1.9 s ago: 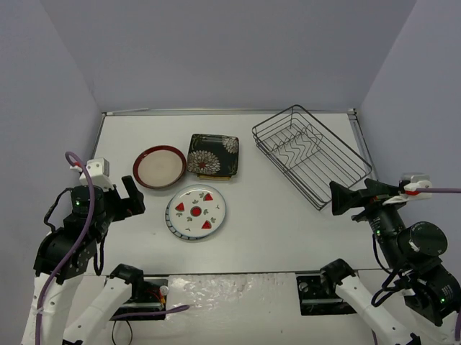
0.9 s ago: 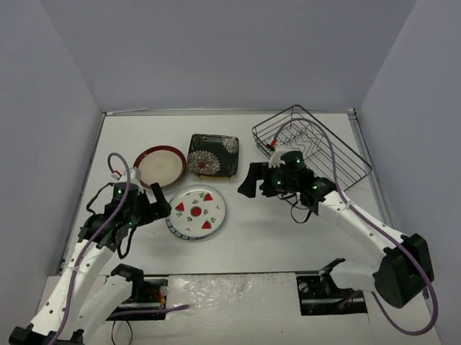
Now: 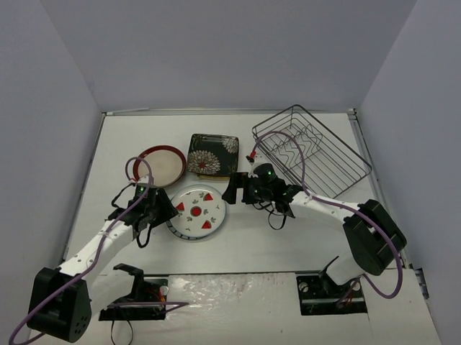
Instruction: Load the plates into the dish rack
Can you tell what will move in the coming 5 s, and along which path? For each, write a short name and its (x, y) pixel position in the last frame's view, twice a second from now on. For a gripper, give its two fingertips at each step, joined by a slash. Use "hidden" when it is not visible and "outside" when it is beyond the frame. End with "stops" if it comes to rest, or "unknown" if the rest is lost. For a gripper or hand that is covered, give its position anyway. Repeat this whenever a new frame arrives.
white watermelon-pattern plate: (197, 211) (198, 211) (202, 209) (204, 209) (206, 209) (209, 208) (212, 206) (212, 202) (232, 172) (269, 138) (304, 126)
white blue-striped plate: (194, 214) (194, 214) (196, 213) (199, 213) (201, 212) (203, 212) stops
robot's left gripper: (166, 217)/(176, 212) (170, 217)/(179, 213) (175, 217)/(177, 216) (179, 215)/(181, 214) (181, 216)/(183, 215) (182, 215)/(184, 214) (187, 210)/(188, 210) (187, 212)/(189, 211) (164, 184)/(185, 179) (125, 191)/(156, 188) (128, 206)/(159, 206)
robot's right gripper: (223, 197)/(244, 195) (223, 197)/(244, 196) (219, 198)/(240, 197) (215, 202)/(233, 202) (216, 204)/(228, 204) (218, 204)/(229, 204) (228, 204)/(236, 203) (229, 197)/(231, 197) (239, 178)/(242, 176) (294, 129)/(298, 128) (332, 115)/(335, 113)

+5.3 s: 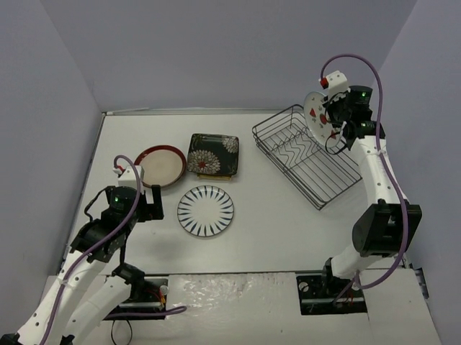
white watermelon-pattern plate: (323, 119) (324, 116) (318, 123) (314, 129) stops
robot's left gripper: (130, 204)/(160, 203) (129, 203)/(159, 202) (131, 202)/(161, 202) (132, 202)/(162, 202) (134, 203)/(163, 201) (151, 219)/(176, 210) (161, 223)/(185, 213) (167, 225)/(180, 219) (179, 219)/(185, 217) (185, 217)/(186, 216) (185, 220)/(187, 219)
robot's right gripper: (334, 113)/(337, 111) (337, 108)/(339, 106) (330, 113)/(332, 112) (321, 119)/(329, 115) (318, 114)/(345, 108) (283, 117)/(311, 115) (250, 164)/(275, 160) (239, 192)/(263, 187) (241, 199)/(264, 196) (233, 208)/(254, 206) (228, 217)/(247, 220)

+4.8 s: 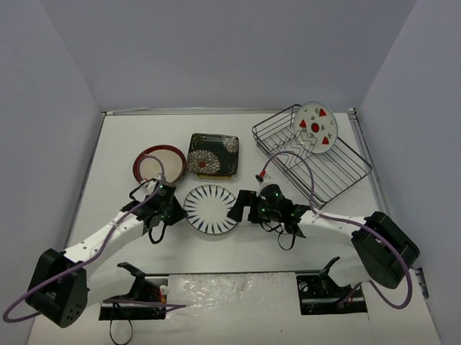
white blue-striped plate: (211, 209) (211, 210) (211, 211) (210, 213) (209, 216) (218, 205) (259, 148) (309, 118) (318, 120) (315, 123) (307, 133)
robot's left gripper: (185, 216)/(186, 215) (186, 220)/(187, 219) (189, 225)/(190, 223) (190, 228)/(191, 227) (190, 237)/(191, 235) (184, 238)/(196, 220) (147, 200)/(174, 189) (136, 206)/(166, 204) (141, 206)/(169, 206) (138, 203)/(167, 202) (139, 203)/(167, 202)
robot's right gripper: (228, 215)/(249, 216) (224, 215)/(242, 220) (217, 211)/(231, 219) (217, 210)/(227, 218) (224, 217)/(226, 218) (233, 204)/(235, 204) (279, 141)/(283, 140) (322, 112)/(325, 110) (325, 115)/(329, 113) (324, 118)/(327, 116) (316, 129)/(318, 128)

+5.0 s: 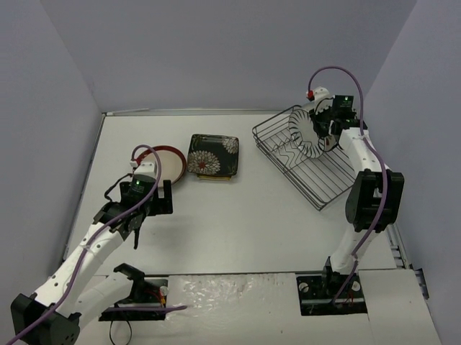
robot's left gripper: (139, 203)/(167, 202) (138, 203)/(167, 201) (139, 204)/(168, 201) (150, 204)/(174, 191) (156, 199)/(172, 180) (155, 197)/(167, 179) (159, 190)/(166, 179) (156, 185)/(157, 182) (146, 186)/(147, 184) (134, 184)/(135, 182) (140, 183)/(140, 181)
robot's right gripper: (315, 129)/(318, 127) (310, 123)/(333, 113) (324, 84)/(359, 79) (272, 154)/(292, 155) (270, 158)/(290, 155) (264, 163)/(284, 157) (263, 165)/(283, 159) (263, 166)/(282, 159) (261, 166)/(280, 159) (241, 170)/(259, 162) (208, 164)/(227, 163)

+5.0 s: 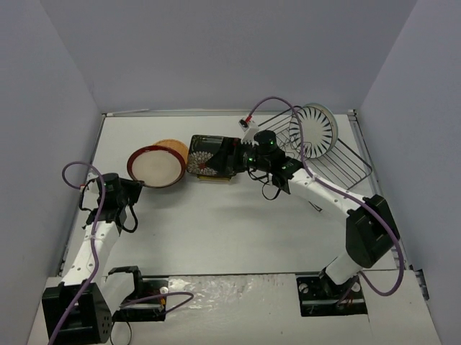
red-rimmed cream plate: (156, 167) (161, 161) (171, 155) (173, 152) (181, 155) (251, 127) (303, 118) (302, 125) (304, 122) (307, 119) (307, 123)
robot's left gripper: (140, 183)/(141, 181) (144, 179)/(144, 177) (152, 173)/(153, 171) (155, 172)/(155, 170) (160, 177)/(162, 171) (146, 179)/(163, 164) (127, 197)/(154, 190) (128, 202)/(155, 196) stops
robot's right gripper: (207, 162)/(225, 161) (192, 153)/(211, 155) (187, 156)/(203, 159) (188, 151)/(193, 153) (198, 152)/(201, 153) (265, 123)/(269, 122) (313, 110)/(318, 107) (309, 115)/(313, 112) (311, 113)/(315, 110) (313, 111)/(318, 108) (316, 112)/(320, 109)

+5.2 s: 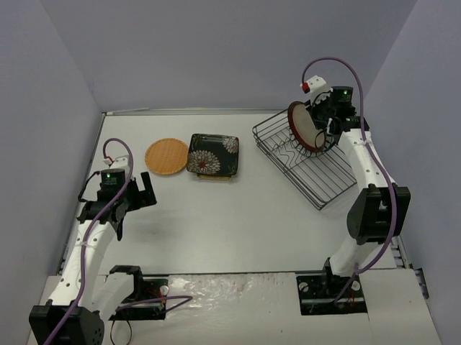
red-rimmed cream plate: (307, 127) (302, 136) stops
robot's left gripper: (126, 203)/(153, 196) (127, 203)/(154, 196) (139, 196)/(164, 188) (167, 166)/(188, 156) (183, 169)/(200, 160) (191, 166)/(202, 159) (195, 166)/(200, 163) (200, 158)/(201, 157) (192, 167)/(193, 166) (188, 164)/(189, 162) (188, 162)/(188, 160)
robot's right gripper: (313, 118)/(318, 115) (308, 127)/(312, 125) (306, 111)/(333, 99) (296, 121)/(324, 114) (284, 144)/(307, 136) (283, 146)/(306, 138) (282, 147)/(305, 139) (281, 148)/(303, 140) (275, 153)/(296, 144) (259, 149)/(277, 150) (234, 146)/(249, 151)

